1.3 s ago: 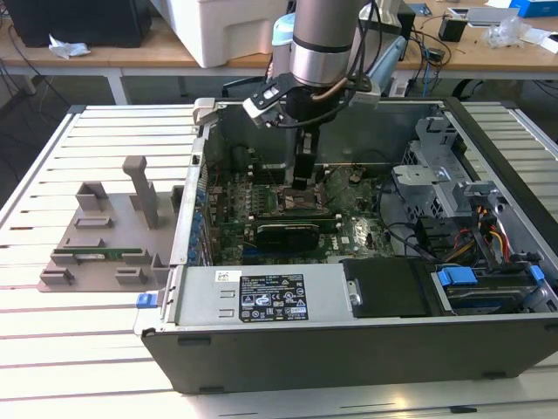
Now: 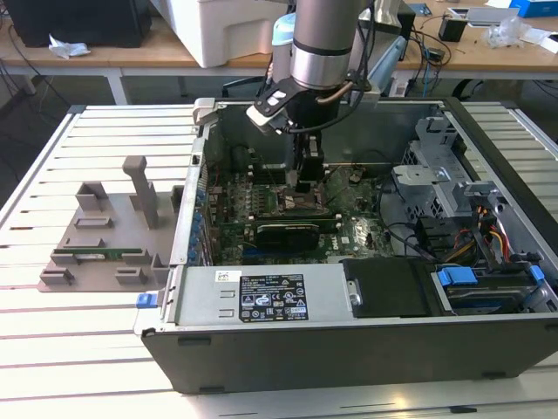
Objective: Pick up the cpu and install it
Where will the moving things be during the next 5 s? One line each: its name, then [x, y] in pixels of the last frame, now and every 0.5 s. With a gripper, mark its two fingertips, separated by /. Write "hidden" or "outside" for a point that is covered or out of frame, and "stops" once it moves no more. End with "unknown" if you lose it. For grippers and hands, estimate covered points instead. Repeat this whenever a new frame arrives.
square CPU chip: [299, 181] [299, 182] [299, 183] [299, 185] [298, 187] [298, 189] [298, 190] [298, 192] [298, 194] stops
gripper: [301, 191]/[298, 174] [301, 192]/[298, 175] [301, 193]/[298, 176] [301, 195]/[298, 178] [300, 197]/[298, 180] [300, 199]/[297, 182] [300, 201]/[297, 184] [299, 205]/[297, 188] stops

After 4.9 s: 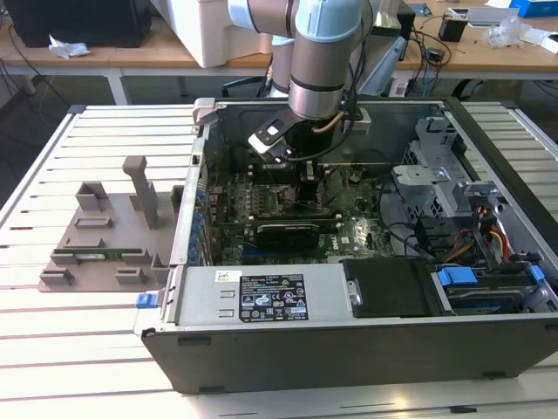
gripper: [299, 208]/[296, 191] [299, 208]/[296, 188] [299, 197]/[297, 182] [298, 193]/[297, 187] [296, 195]/[296, 194] [296, 197]/[296, 196] [304, 197]/[304, 197] [305, 189]/[305, 188] [306, 178]/[306, 178] [308, 166]/[308, 165] [309, 157]/[309, 157]

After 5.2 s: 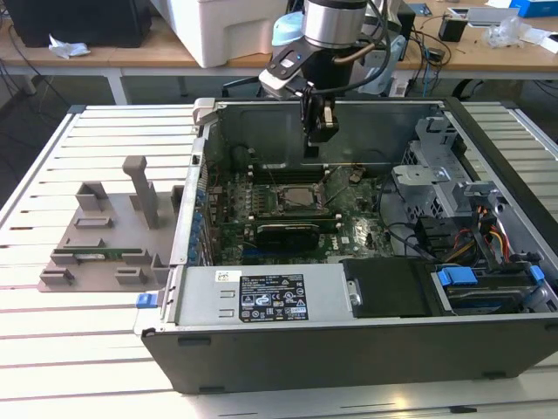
metal CPU socket bracket: [333, 185] [333, 185] [333, 185] [333, 185] [333, 185] [333, 185] [331, 185] [324, 184] [317, 184] [309, 189] [302, 192]
gripper: [309, 156]/[309, 156] [309, 156]/[309, 156] [315, 156]/[315, 155] [346, 158]/[346, 158] [351, 164]/[351, 164] [354, 172]/[354, 171] [350, 176]/[350, 176] [336, 176]/[336, 176] [327, 177]/[327, 176] [319, 178]/[319, 178] [294, 185]/[294, 185]

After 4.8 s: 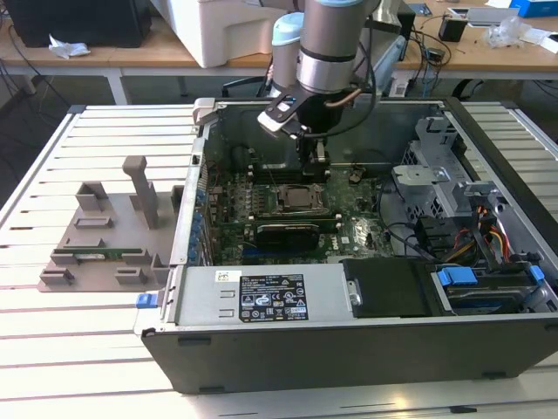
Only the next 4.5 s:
gripper: [303, 183]/[303, 183] [282, 190]/[282, 190] [278, 194]/[278, 194] [278, 195]/[278, 195] [278, 196]/[278, 196] [282, 196]/[282, 196] [288, 195]/[288, 195] [296, 195]/[296, 194] [301, 189]/[301, 189] [302, 177]/[302, 177]

